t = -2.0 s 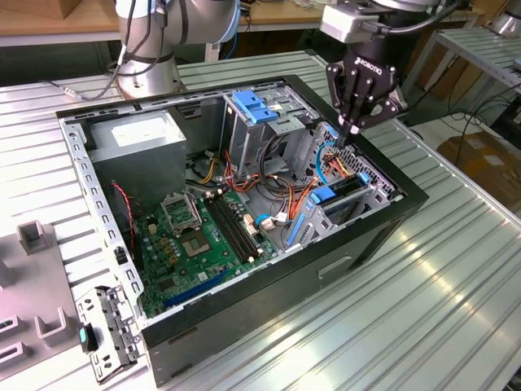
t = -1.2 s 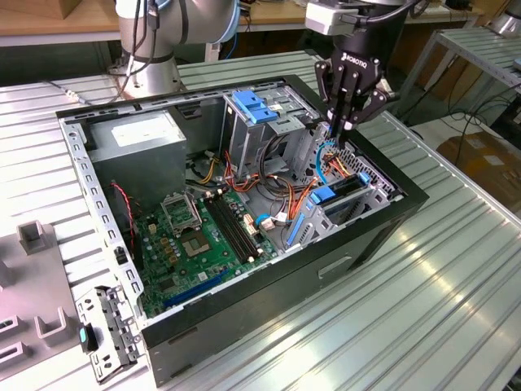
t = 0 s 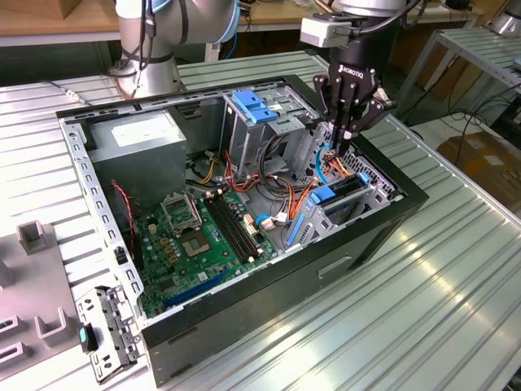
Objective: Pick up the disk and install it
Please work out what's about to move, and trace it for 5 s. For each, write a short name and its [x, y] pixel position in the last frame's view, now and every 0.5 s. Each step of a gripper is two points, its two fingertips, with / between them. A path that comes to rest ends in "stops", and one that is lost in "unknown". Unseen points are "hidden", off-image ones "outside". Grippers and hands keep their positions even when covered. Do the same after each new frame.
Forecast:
gripper: [337, 146]/[343, 150] [340, 151]/[342, 152] [340, 153]/[343, 155] [342, 155]/[345, 157] [346, 161]/[349, 163] [348, 166]/[351, 168] [346, 168]/[349, 170] [343, 169]/[346, 171] [342, 168]/[345, 170] [338, 167]/[341, 169] [337, 166]/[340, 168]

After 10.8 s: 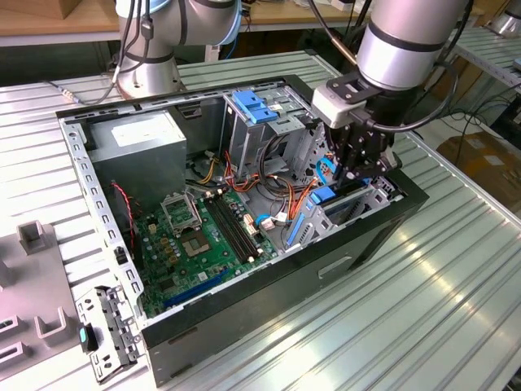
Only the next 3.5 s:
gripper: [341, 177]/[344, 179] [341, 179]/[344, 182] [341, 179]/[344, 182] [340, 173]/[348, 182] [344, 166]/[352, 175] [346, 168]/[351, 173] stops

